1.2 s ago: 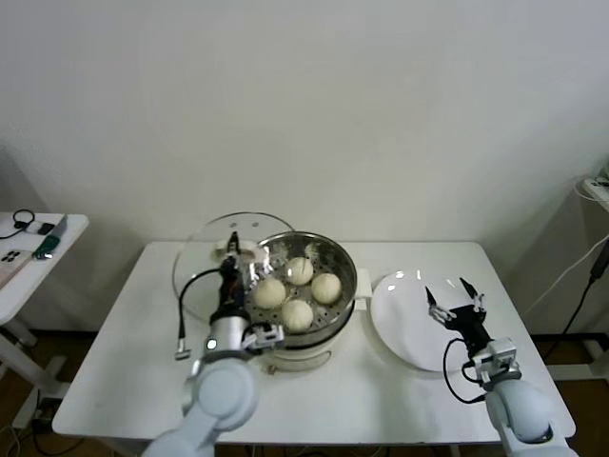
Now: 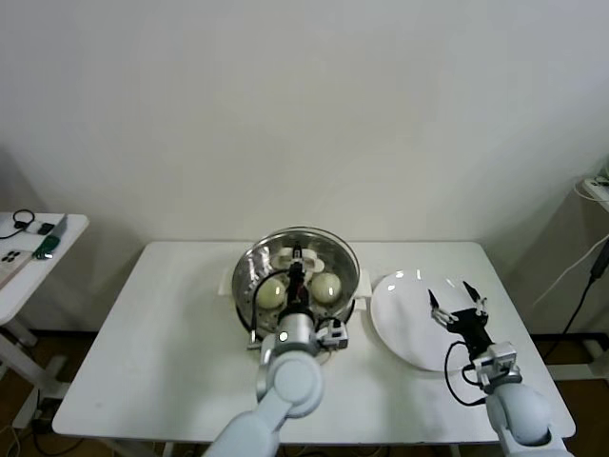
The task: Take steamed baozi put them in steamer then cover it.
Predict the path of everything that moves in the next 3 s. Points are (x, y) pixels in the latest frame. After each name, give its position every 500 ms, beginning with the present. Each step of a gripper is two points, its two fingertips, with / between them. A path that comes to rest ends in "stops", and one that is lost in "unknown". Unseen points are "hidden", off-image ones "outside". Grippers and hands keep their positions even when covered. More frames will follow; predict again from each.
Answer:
robot's left gripper: (294, 245)/(294, 248) (290, 247)/(290, 250) (290, 250)/(291, 252) (288, 247)/(290, 256) (277, 242)/(284, 267) (235, 240)/(253, 267) (158, 268)/(197, 285)
robot's right gripper: (468, 285)/(432, 292) (468, 286)/(432, 292) (469, 285)/(433, 292) (470, 287)/(435, 293) (473, 288)/(437, 294) (474, 289)/(438, 295) (477, 293)/(441, 299)

